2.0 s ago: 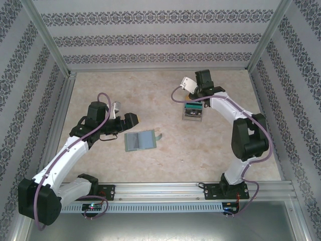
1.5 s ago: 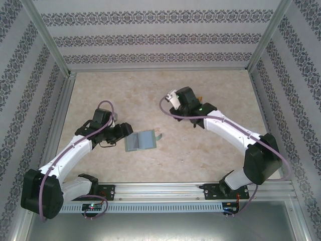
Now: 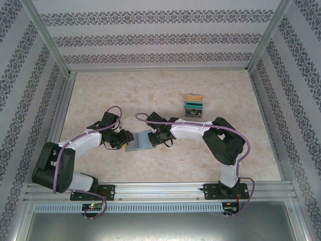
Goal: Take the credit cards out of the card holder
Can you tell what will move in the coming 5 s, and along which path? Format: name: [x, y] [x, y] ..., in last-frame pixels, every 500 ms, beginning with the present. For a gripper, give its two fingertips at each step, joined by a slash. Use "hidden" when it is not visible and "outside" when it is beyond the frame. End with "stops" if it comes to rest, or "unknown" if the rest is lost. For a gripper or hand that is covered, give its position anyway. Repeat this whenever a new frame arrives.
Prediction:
robot's left gripper: [128, 143]/[133, 140] [128, 143]/[133, 140] [131, 142]/[137, 138] [135, 139]/[141, 135] [139, 137]/[144, 132] [140, 135]/[145, 130] [143, 130]/[148, 125] [128, 133]/[134, 128] [127, 140]/[133, 135] stops

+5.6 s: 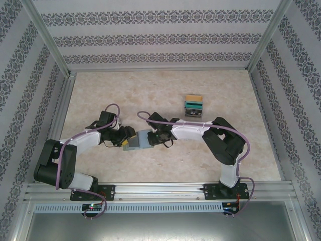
black credit card: [133, 140] [137, 139] [143, 139] [143, 139] [142, 139] [141, 139] [139, 139] [134, 139] [129, 137] [136, 128] [142, 121]
robot's left gripper: [130, 140]/[136, 135] [135, 137]/[141, 132] [140, 136]/[146, 131] [135, 138]/[139, 134] [135, 140]/[139, 137] [137, 140]/[138, 138] [135, 139]/[136, 139] [129, 139]/[130, 138] [126, 137]/[126, 137] [132, 128]/[133, 128] [138, 121]/[138, 121]
robot's right gripper: [150, 139]/[153, 139] [150, 139]/[153, 139] [156, 135]/[159, 135] [147, 135]/[149, 135] [145, 138]/[146, 137] [145, 138]/[146, 138] [145, 138]/[146, 138] [145, 138]/[146, 138] [146, 136]/[148, 135] [149, 122]/[153, 122] [149, 116]/[151, 118]

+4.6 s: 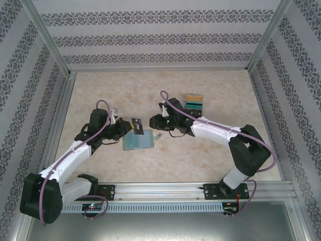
black credit card: [137, 127] [143, 120] [143, 120] [146, 120] [152, 119] hidden hidden hidden [193, 114] stops
robot's left gripper: [133, 127]/[134, 127] [138, 120]/[138, 120] [138, 120]/[138, 120] [136, 124]/[140, 118] [132, 127]/[139, 118] [130, 126]/[138, 118] [129, 127]/[138, 118] [129, 129]/[137, 121] stops
robot's right gripper: [149, 122]/[153, 122] [148, 115]/[150, 117] [145, 114]/[147, 116] [146, 115]/[147, 115] [161, 112]/[161, 112] [178, 112]/[179, 112] [189, 111]/[189, 111] [190, 107]/[190, 107] [191, 109]/[191, 109] stops

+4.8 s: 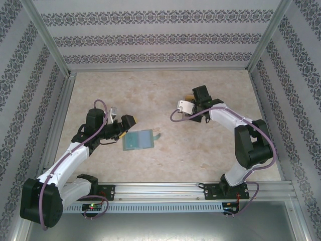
robot's left gripper: [128, 130]/[137, 122] [128, 130]/[137, 122] [128, 130]/[137, 122] [128, 130]/[136, 122] [127, 131]/[136, 122] [123, 138]/[132, 131] [124, 143]/[130, 139] [125, 144]/[130, 141] [126, 145]/[130, 141] [128, 143]/[133, 139] [130, 140]/[136, 136]
robot's right gripper: [191, 110]/[191, 110] [191, 111]/[191, 109] [191, 111]/[192, 108] [193, 109]/[195, 106] [194, 106]/[196, 102] [170, 110]/[174, 107] [150, 132]/[152, 131] [147, 135]/[149, 134] stops

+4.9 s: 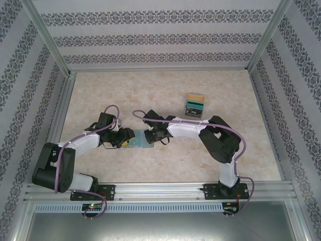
teal credit card: [133, 138] [136, 137] [138, 137] [139, 137] [139, 137] [140, 138] [138, 137] [136, 137] [131, 137] [130, 133] [134, 128]
robot's left gripper: [130, 141]/[135, 136] [132, 135]/[137, 130] [140, 138]/[145, 134] [134, 135]/[139, 131] [135, 139]/[138, 137] [136, 140]/[138, 138] [137, 139]/[137, 138] [134, 138]/[134, 138] [127, 136]/[127, 136] [126, 134]/[126, 134] [132, 126]/[132, 126]
robot's right gripper: [147, 137]/[150, 136] [147, 137]/[149, 136] [150, 137]/[153, 136] [148, 133]/[150, 133] [146, 137]/[147, 136] [145, 137]/[147, 137] [145, 137]/[147, 137] [145, 137]/[147, 137] [145, 137]/[147, 137] [146, 130]/[149, 130] [147, 119]/[150, 120]

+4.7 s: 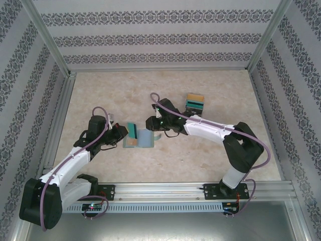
teal credit card: [132, 131] [135, 126] [139, 122] [138, 119] [148, 119] [167, 112] hidden hidden hidden hidden [193, 105]
robot's left gripper: [129, 131]/[129, 131] [134, 125]/[134, 125] [134, 122]/[134, 122] [134, 122]/[134, 122] [130, 124]/[137, 115] [128, 125]/[136, 116] [127, 126]/[136, 119] stops
robot's right gripper: [147, 123]/[150, 123] [143, 117]/[146, 118] [142, 119]/[145, 121] [143, 117]/[143, 117] [152, 115]/[153, 115] [171, 108]/[171, 108] [189, 103]/[190, 103] [193, 103]/[193, 102] [194, 102]/[194, 102] [193, 103]/[193, 103] [196, 102]/[197, 99]

